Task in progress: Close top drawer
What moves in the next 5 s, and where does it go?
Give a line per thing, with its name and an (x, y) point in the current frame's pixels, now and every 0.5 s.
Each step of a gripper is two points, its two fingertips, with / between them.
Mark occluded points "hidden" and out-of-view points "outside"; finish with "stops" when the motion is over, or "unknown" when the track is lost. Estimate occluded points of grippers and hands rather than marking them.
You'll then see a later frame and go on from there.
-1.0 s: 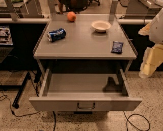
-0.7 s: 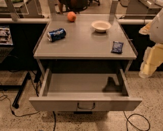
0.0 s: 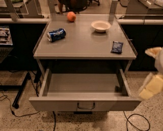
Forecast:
gray drawer with metal handle: (85, 88) (85, 88) (85, 88) (85, 88) (85, 88) (85, 88) (85, 87) (85, 85) (85, 81) (84, 77) (84, 73)
robot gripper with yellow fingers: (145, 51)/(139, 97) (140, 69)/(131, 101) (136, 80)/(131, 95) (133, 86)/(133, 89) (133, 91)/(133, 94) (132, 98)/(132, 100) (130, 102)/(130, 104) (128, 102)/(129, 104) (127, 94)/(128, 96) (124, 87)/(124, 89) (118, 82)/(118, 84)

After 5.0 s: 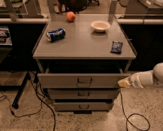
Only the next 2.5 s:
gray drawer with metal handle: (84, 73) (84, 73) (84, 72) (85, 71) (85, 70) (85, 70)
robot gripper with yellow fingers: (118, 82)/(118, 84) (118, 80)/(118, 82) (118, 78)/(118, 80) (118, 76)/(118, 78) (117, 75)/(118, 77) (117, 74)/(117, 76)

